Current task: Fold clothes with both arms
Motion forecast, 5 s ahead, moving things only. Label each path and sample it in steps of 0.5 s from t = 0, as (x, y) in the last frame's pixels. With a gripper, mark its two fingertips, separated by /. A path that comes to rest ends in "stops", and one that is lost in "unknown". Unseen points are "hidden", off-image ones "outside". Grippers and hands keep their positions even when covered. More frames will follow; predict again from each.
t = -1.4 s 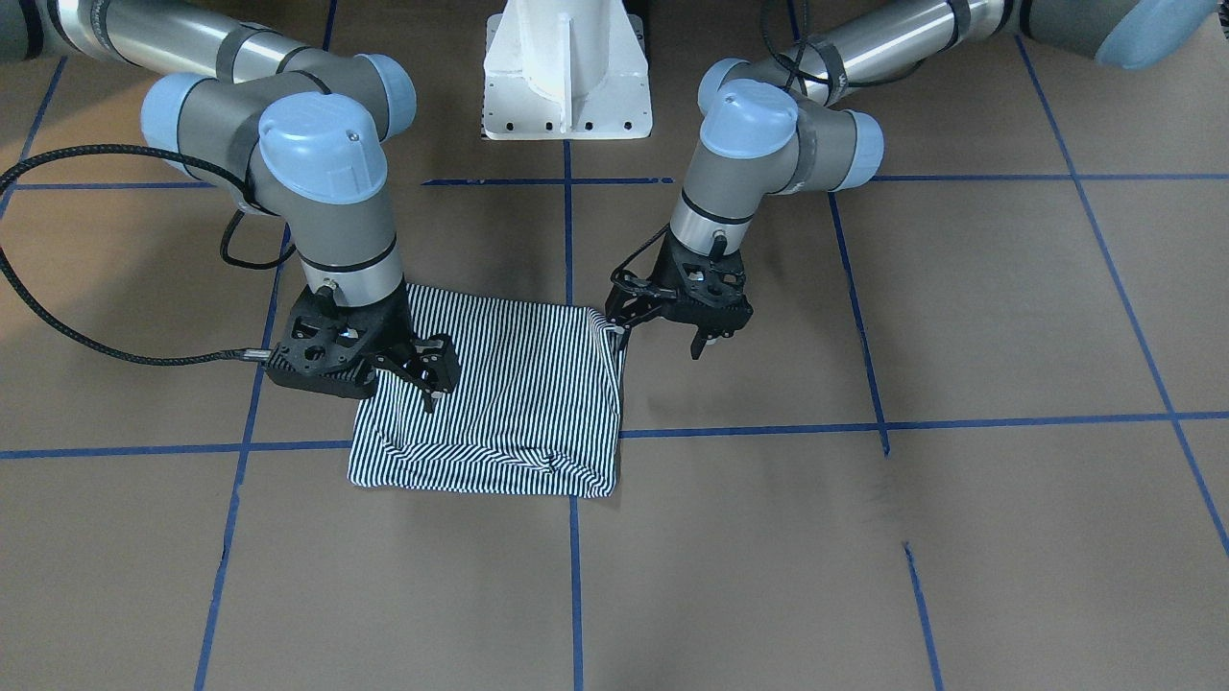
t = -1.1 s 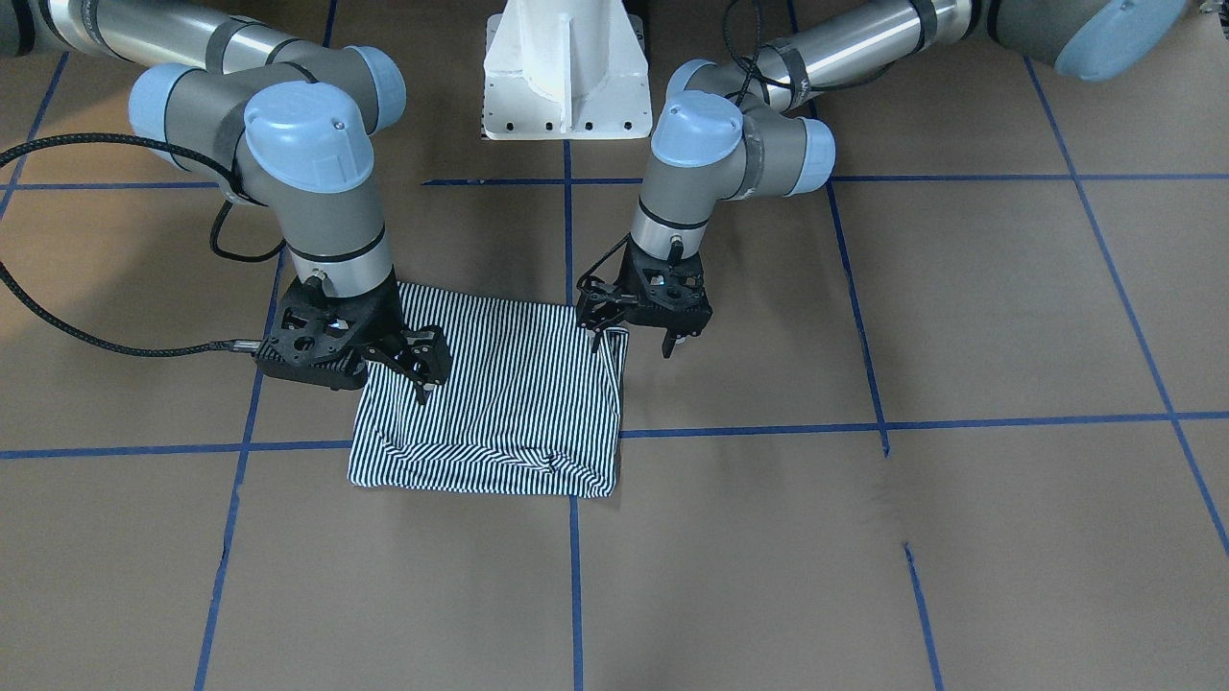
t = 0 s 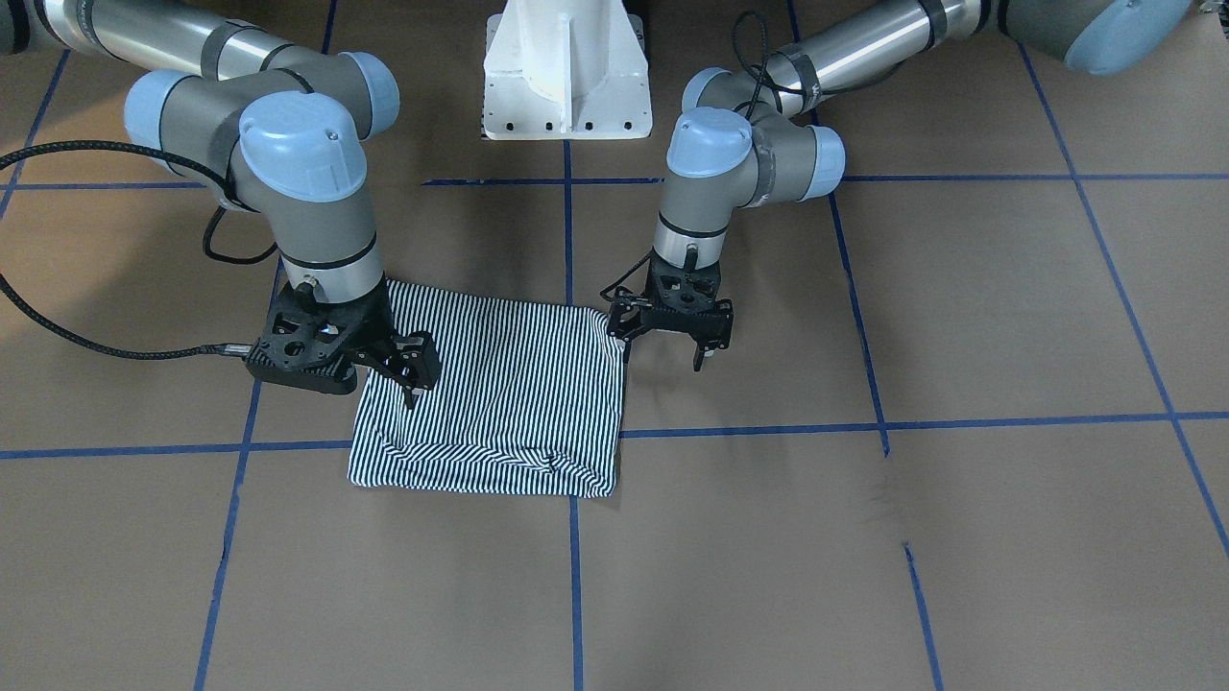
robot's left gripper: (692, 367)/(627, 359) (666, 332)/(601, 318) (667, 334)/(605, 324) (688, 348)/(625, 343) (694, 356)/(629, 349) (735, 330)/(663, 311) (952, 298)/(868, 272) (1146, 286)/(1054, 263) (1190, 269)/(1102, 250) outside outside
robot's right gripper: (411, 403)/(333, 389) (411, 401)/(332, 387) (407, 401)/(329, 387) (403, 402)/(325, 387) (405, 400)/(327, 386) (419, 365)/(342, 355) (271, 292)/(188, 290) (47, 275)/outside outside outside outside

